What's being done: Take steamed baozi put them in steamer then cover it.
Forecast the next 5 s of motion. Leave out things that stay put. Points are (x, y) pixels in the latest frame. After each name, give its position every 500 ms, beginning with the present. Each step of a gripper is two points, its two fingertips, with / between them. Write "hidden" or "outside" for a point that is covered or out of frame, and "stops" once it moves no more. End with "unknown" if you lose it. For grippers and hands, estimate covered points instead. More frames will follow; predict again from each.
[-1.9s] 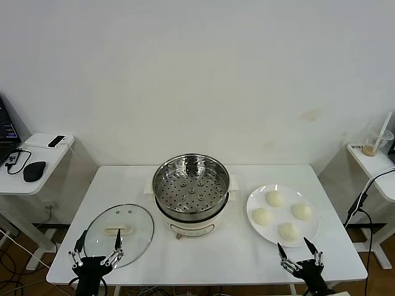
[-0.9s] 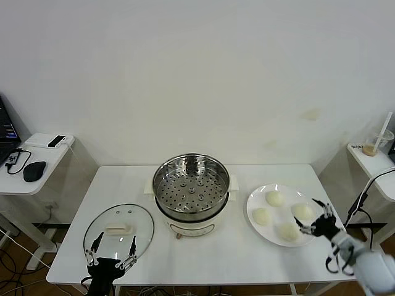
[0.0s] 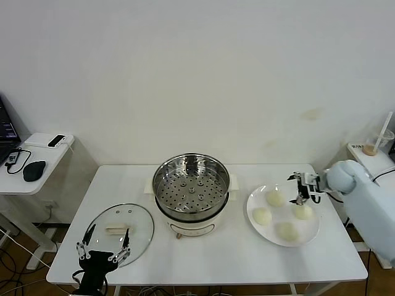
white baozi: (275, 198) (275, 198) (275, 197) (277, 195) (270, 175) (249, 149) (207, 150) (193, 165) (192, 172) stops
robot's left gripper: (94, 226)/(126, 229) (92, 224)/(123, 228) (90, 224)/(122, 228) (89, 224)/(121, 228) (93, 221)/(124, 226) (89, 221)/(121, 225) (82, 220)/(115, 223) (77, 219)/(110, 222) (75, 219)/(109, 221) (75, 217)/(109, 220) (83, 213)/(116, 217)
robot's right gripper: (285, 185)/(287, 205) (277, 189)/(280, 207) (275, 192)/(278, 208) (278, 189)/(281, 203) (273, 159)/(276, 174) (233, 135)/(238, 151) (193, 151)/(203, 165) (189, 163)/(202, 172) (185, 168)/(199, 176) (188, 156)/(206, 168) (239, 138)/(249, 159)

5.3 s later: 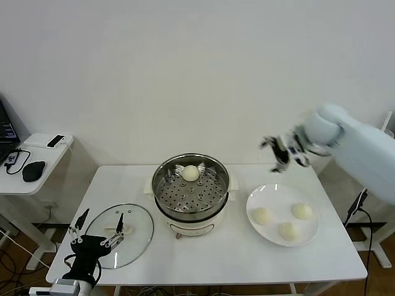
white baozi: (262, 216) (262, 216) (262, 216) (262, 216) (262, 215) (267, 205) (250, 194) (215, 186) (181, 179) (171, 182) (168, 187)
robot's left gripper: (88, 210)/(120, 215) (89, 211)/(122, 215) (85, 213)/(118, 217) (84, 214)/(116, 218) (82, 215)/(115, 219) (83, 214)/(115, 218) (85, 211)/(118, 215) (82, 207)/(114, 211) (76, 205)/(110, 209) stops
robot's right gripper: (276, 161)/(282, 184) (285, 191)/(291, 214) (269, 202)/(274, 223) (261, 207)/(266, 228) (261, 208)/(264, 224) (266, 198)/(270, 213) (260, 160)/(262, 177) (209, 156)/(211, 173) (175, 170)/(175, 186) (171, 177)/(171, 195) (183, 159)/(186, 180)

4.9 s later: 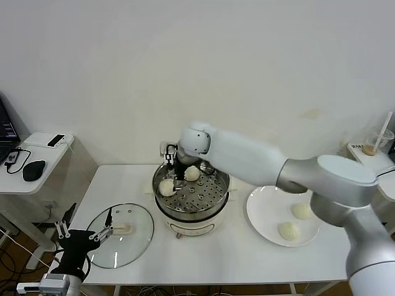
white baozi: (289, 231) (289, 231) (289, 231) (289, 231) (289, 231) (289, 231) (285, 209) (281, 187) (270, 170) (227, 177) (192, 185)
robot's left gripper: (75, 205)/(109, 208) (80, 204)/(113, 208) (84, 208)/(116, 212) (83, 210)/(115, 214) (80, 212)/(112, 215) (78, 211)/(110, 215) (77, 211)/(109, 215) (80, 208)/(112, 212) (80, 206)/(113, 210) (79, 205)/(112, 209) (73, 203)/(107, 206)
robot's right gripper: (177, 165)/(179, 186) (225, 152)/(232, 174) (279, 188)/(286, 212) (294, 217)/(303, 241) (294, 220)/(301, 242) (291, 223)/(296, 241) (293, 221)/(297, 236) (296, 194)/(299, 209) (265, 145)/(268, 161) (207, 149)/(213, 164) (185, 182)/(196, 195)

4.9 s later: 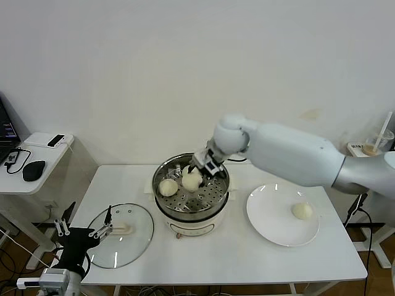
white baozi: (192, 182) (190, 198) (191, 203) stops
white baozi: (302, 211) (302, 211) (302, 211) (302, 211) (302, 211) (302, 211) (302, 211) (302, 211) (303, 210) (298, 207) (268, 192)
robot's left gripper: (74, 203)/(108, 207) (70, 203)/(105, 206) (69, 201)/(105, 204) (73, 198)/(108, 202) (82, 197)/(116, 202) (84, 201)/(117, 206) (81, 202)/(115, 207) (80, 202)/(114, 207) (81, 202)/(114, 207) (81, 201)/(115, 206) (84, 200)/(117, 206)
robot's right gripper: (188, 177)/(198, 191) (184, 195)/(198, 204) (183, 191)/(204, 202) (207, 163)/(222, 182) (269, 168)/(276, 190) (303, 191)/(309, 212) (308, 202)/(312, 222) (305, 203)/(308, 223) (305, 206)/(307, 222) (307, 201)/(309, 215) (290, 163)/(292, 179)

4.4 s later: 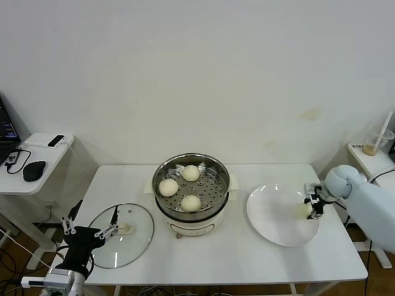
white baozi: (304, 210) (274, 195) (245, 180) (215, 165) (213, 174) (211, 183) (210, 187) stops
robot's left gripper: (81, 202)/(115, 207) (83, 201)/(117, 206) (85, 199)/(118, 205) (83, 200)/(116, 205) (83, 199)/(116, 204) (82, 199)/(115, 204) (83, 198)/(115, 203) (86, 199)/(118, 203) (93, 199)/(123, 208) (98, 217)/(114, 232) (105, 217)/(112, 233)
robot's right gripper: (307, 204)/(309, 218) (297, 172)/(299, 187) (251, 143)/(254, 159) (217, 159)/(219, 175) (213, 177)/(215, 192) (212, 173)/(213, 194) (212, 150)/(210, 172) (225, 131)/(210, 153) (294, 146)/(268, 156) (334, 192)/(305, 194) (343, 210)/(313, 210)

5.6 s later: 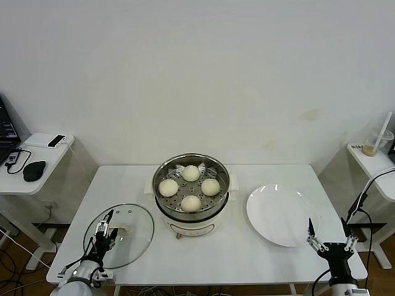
glass lid with cream handle: (118, 236) (118, 236) (115, 233) (107, 223) (91, 200) (116, 180) (146, 170) (174, 174) (187, 179) (189, 181) (191, 183)
robot's left gripper: (112, 211)/(118, 227) (113, 209)/(118, 221) (114, 213)/(115, 216) (105, 205)/(106, 206) (83, 180)/(84, 181) (109, 155)/(110, 156) (144, 145)/(144, 147) (173, 148)/(173, 149) (188, 158)/(188, 159) (190, 160)/(190, 162) (190, 160)/(191, 162)
robot's right gripper: (344, 221)/(314, 220) (340, 223)/(310, 223) (337, 223)/(307, 223) (332, 221)/(303, 222) (326, 221)/(297, 223) (316, 224)/(288, 227) (306, 229)/(278, 232) (296, 232)/(268, 235) (291, 233)/(263, 236) (289, 234)/(261, 237) (285, 234)/(258, 238)

